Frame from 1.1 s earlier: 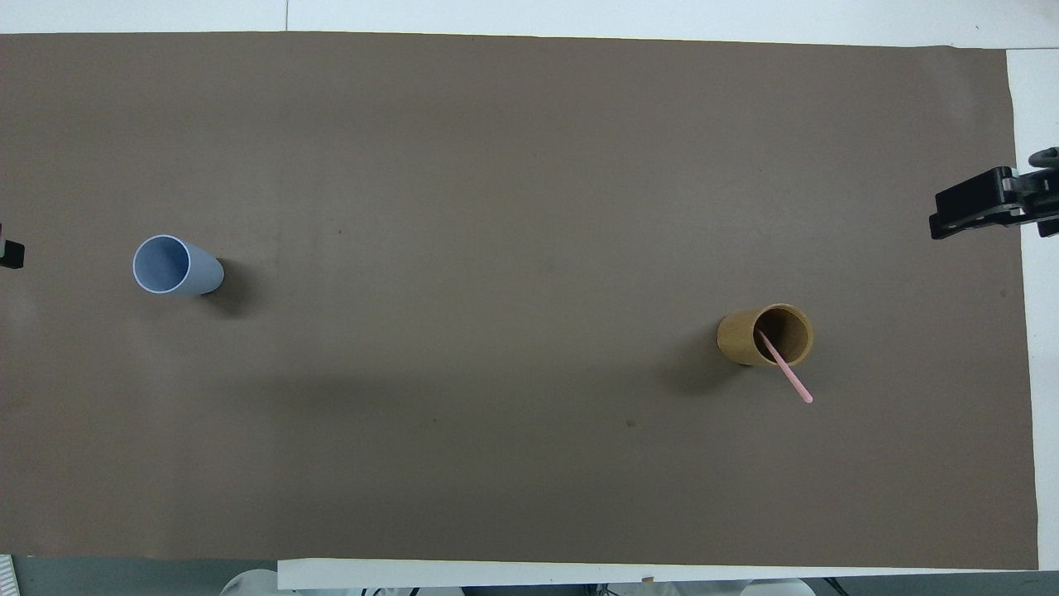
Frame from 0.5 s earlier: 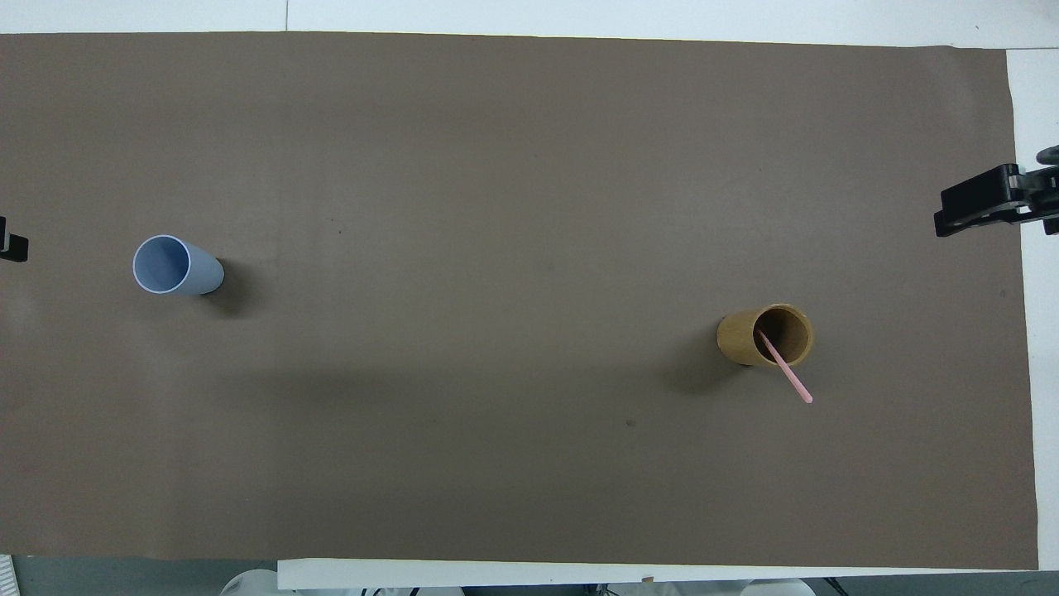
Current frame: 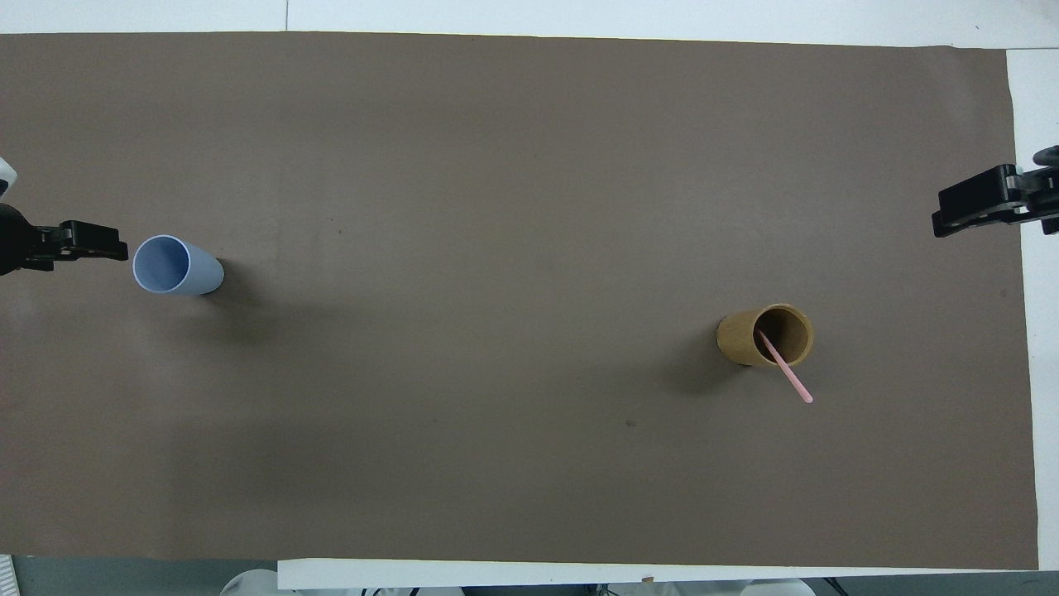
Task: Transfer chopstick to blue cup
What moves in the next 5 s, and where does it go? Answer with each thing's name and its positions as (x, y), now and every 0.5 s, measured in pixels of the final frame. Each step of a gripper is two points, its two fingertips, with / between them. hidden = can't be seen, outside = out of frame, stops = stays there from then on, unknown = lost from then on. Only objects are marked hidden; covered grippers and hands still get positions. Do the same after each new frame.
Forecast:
blue cup: (177, 267) (177, 267) (212, 250) (316, 265) (444, 304) (453, 311) stops
pink chopstick: (783, 364) (783, 364) (783, 364) (783, 364) (783, 364) (783, 364) (783, 364) (783, 364) (784, 366) (803, 367) (836, 360)
robot's left gripper: (108, 246)/(34, 256) (143, 257)/(95, 269) (143, 256)/(140, 257) (360, 266)/(358, 267) (438, 299)/(422, 309) (385, 254)/(327, 292) (97, 223)/(12, 242) (72, 218)/outside (57, 214)/outside (49, 216)/outside (49, 216)/outside
robot's right gripper: (1042, 223)/(941, 226) (1037, 228)/(935, 232) (1024, 246)/(925, 250) (940, 274)/(854, 271) (878, 290)/(804, 283) (824, 334)/(756, 329) (821, 371)/(758, 363) (809, 385)/(765, 380) (790, 391)/(781, 390) (803, 398)/(797, 397) (876, 399)/(868, 398)

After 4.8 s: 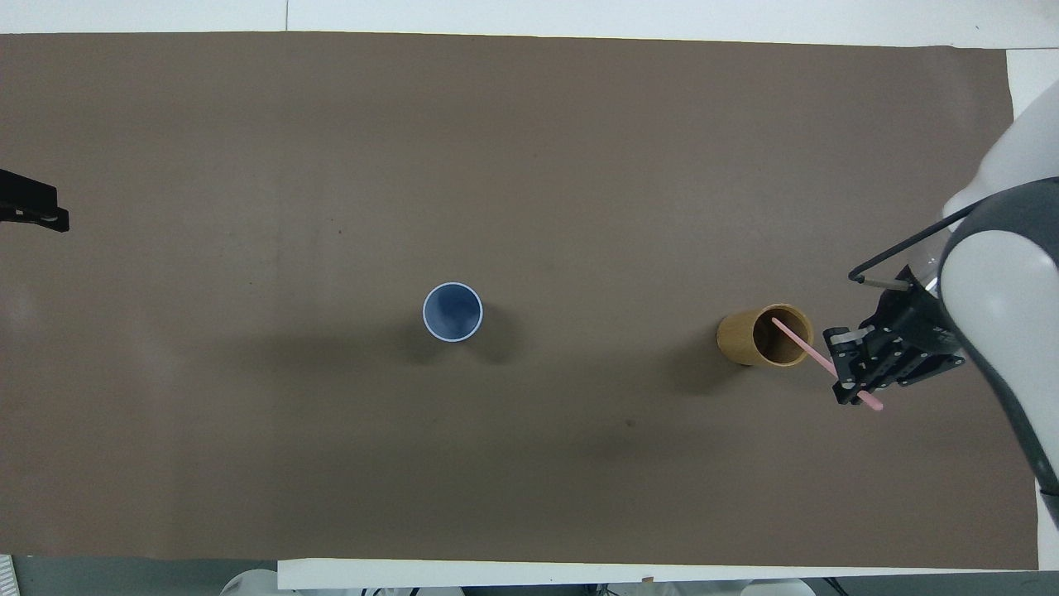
pink chopstick: (827, 363) (835, 358) (580, 365) (490, 353) (420, 341) stops
robot's right gripper: (838, 398)/(831, 398) (864, 398)/(855, 396) (555, 399)/(547, 394) (430, 395)/(424, 389) (398, 370)/(392, 365) (403, 370)/(398, 365) (413, 378)/(390, 356) (490, 345)/(424, 286) (778, 252)/(693, 224) (1014, 253)/(914, 246) outside/(975, 267)

